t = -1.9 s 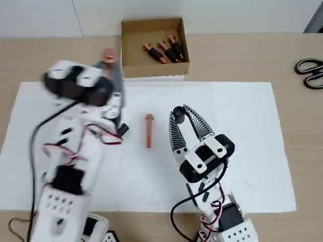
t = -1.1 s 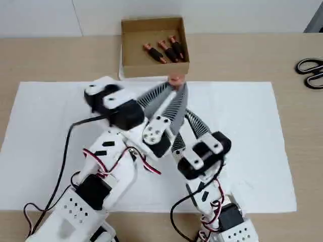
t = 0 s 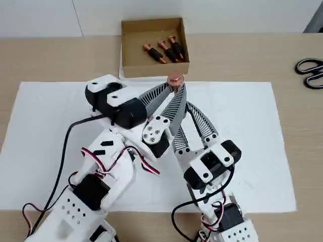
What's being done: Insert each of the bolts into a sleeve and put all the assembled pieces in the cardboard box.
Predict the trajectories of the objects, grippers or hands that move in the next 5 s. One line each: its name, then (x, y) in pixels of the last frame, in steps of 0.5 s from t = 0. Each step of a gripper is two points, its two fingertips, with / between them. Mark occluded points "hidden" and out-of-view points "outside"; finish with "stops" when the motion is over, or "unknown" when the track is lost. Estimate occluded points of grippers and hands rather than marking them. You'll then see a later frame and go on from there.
copper bolt: (175, 89) (176, 94) (177, 98) (178, 102) (179, 107) (180, 112) (186, 111) (198, 109) (197, 84) (182, 54) (172, 40)
black sleeve: hidden hidden hidden (178, 110) (179, 112) (180, 114) (186, 113) (198, 111) hidden hidden (172, 39)
left gripper: (170, 83)/(183, 85) (170, 86)/(185, 91) (171, 90)/(187, 97) (172, 93)/(189, 102) (172, 94)/(190, 106) (172, 95)/(191, 109) (118, 85)/(130, 91) (85, 93)/(93, 94) (81, 105)/(89, 105) stops
right gripper: (174, 107)/(187, 102) (174, 108)/(186, 102) (173, 108)/(186, 102) (173, 109)/(185, 102) (174, 109)/(187, 102) (175, 108)/(188, 102) (180, 108)/(193, 101) (191, 105)/(205, 99) (190, 81)/(204, 77) (176, 53)/(188, 50) (162, 41)/(173, 38)

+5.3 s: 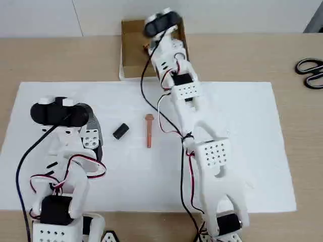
left gripper: (82, 107)/(90, 108) (82, 107)/(90, 108) (82, 107)/(90, 108) (80, 106)/(88, 107) (79, 105)/(87, 106) (81, 110)/(88, 111) (85, 125)/(92, 126) stops
right gripper: (154, 44)/(165, 40) (152, 48)/(164, 43) (151, 47)/(163, 41) (149, 39)/(165, 28) (156, 12)/(177, 2) (179, 0)/(220, 0) (238, 29)/(284, 23) (250, 69)/(284, 58) (174, 77)/(205, 71) (133, 107)/(154, 105) (128, 109)/(143, 118)

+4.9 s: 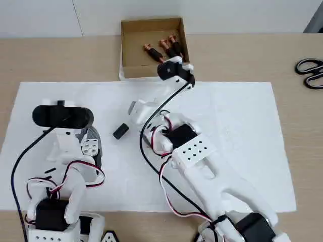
black sleeve: (121, 131) (121, 131) hidden hidden hidden hidden (150, 82) (172, 98) (194, 114) (206, 127) (204, 134)
white paper sheet: (146, 143) (146, 143) (146, 143) (141, 138) stops
left gripper: (85, 125)/(91, 126) (84, 124)/(90, 125) (84, 124)/(90, 125) (84, 124)/(90, 125) (84, 124)/(90, 125) (84, 124)/(90, 125) (86, 123)/(93, 124) (96, 119)/(106, 119) (106, 115)/(120, 114) (118, 112)/(135, 112) (133, 111)/(153, 112)
right gripper: (131, 104)/(147, 114) (113, 126)/(129, 134) (115, 127)/(128, 137) (111, 124)/(121, 131) (114, 118)/(124, 124) (129, 93)/(141, 96) (141, 81)/(157, 79) (164, 97)/(178, 94) (187, 112)/(200, 110) (200, 125)/(212, 122) (198, 133)/(210, 130)

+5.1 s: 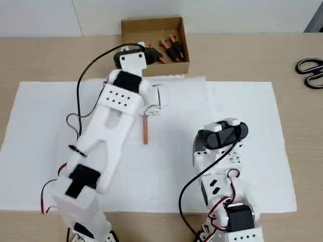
copper bolt: (145, 127) (145, 127) (145, 127) (145, 127) (149, 128) (163, 135) (176, 100) (188, 55) (182, 56) (154, 71) (136, 84)
black sleeve: (204, 136) (204, 136) (204, 136) (204, 136) (206, 136) (213, 134) (216, 133) (215, 127) (191, 114) (175, 116) (164, 117)
white paper sheet: (142, 139) (142, 139) (142, 139) (141, 139) (140, 139) (147, 144) stops
left gripper: (137, 111)/(157, 112) (137, 117)/(158, 118) (139, 124)/(160, 125) (140, 121)/(156, 120) (145, 121)/(153, 122) (160, 128)/(168, 130) (172, 91)/(181, 93) (182, 51)/(196, 53) (175, 47)/(191, 51) (147, 61)/(164, 65) (129, 74)/(145, 77)
right gripper: (197, 135)/(210, 132) (197, 135)/(210, 132) (197, 135)/(210, 132) (197, 135)/(210, 132) (199, 134)/(212, 131) (207, 132)/(220, 130) (210, 131)/(223, 129) (209, 125)/(221, 123) (186, 114)/(197, 109) (169, 117)/(181, 110) (158, 119)/(169, 111)

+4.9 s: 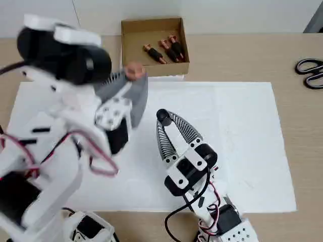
copper bolt: (134, 82) (142, 89) (150, 96) (159, 100) (168, 95) (173, 94) (170, 96) (167, 96) (170, 100) (169, 108) (170, 115)
black sleeve: (164, 117) (165, 116) (166, 116) (167, 115) hidden hidden hidden hidden hidden hidden (171, 116)
left gripper: (127, 72)/(143, 75) (135, 79)/(151, 82) (144, 86)/(159, 89) (153, 90)/(168, 93) (163, 83)/(177, 87) (169, 82)/(183, 87) (167, 84)/(180, 89) (164, 84)/(177, 89) (166, 88)/(179, 93) (164, 95)/(183, 106) (137, 91)/(158, 107)
right gripper: (157, 119)/(169, 111) (159, 119)/(170, 111) (160, 118)/(171, 110) (161, 118)/(172, 110) (162, 118)/(173, 111) (162, 118)/(173, 112) (162, 118)/(173, 112) (162, 118)/(174, 112) (163, 116)/(175, 110) (163, 116)/(175, 109) (166, 115)/(178, 107)

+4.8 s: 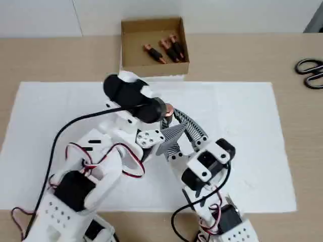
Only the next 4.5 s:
copper bolt: (167, 116) (176, 112) (188, 106) (185, 85) hidden hidden hidden (160, 49) hidden hidden
black sleeve: (167, 118) (177, 114) (189, 109) hidden hidden hidden hidden (159, 47) hidden hidden
left gripper: (160, 100)/(187, 123) (101, 77)/(113, 85) (79, 88)/(84, 89) (80, 104)/(84, 105) (86, 107)/(89, 108) (96, 108)/(99, 109) stops
right gripper: (162, 116)/(175, 109) (171, 112)/(184, 105) (182, 105)/(196, 100) (177, 87)/(191, 82) (166, 60)/(178, 56) (157, 33)/(169, 30) (156, 41)/(166, 35) (154, 48)/(162, 40) (147, 35)/(156, 23) (141, 24)/(150, 9)

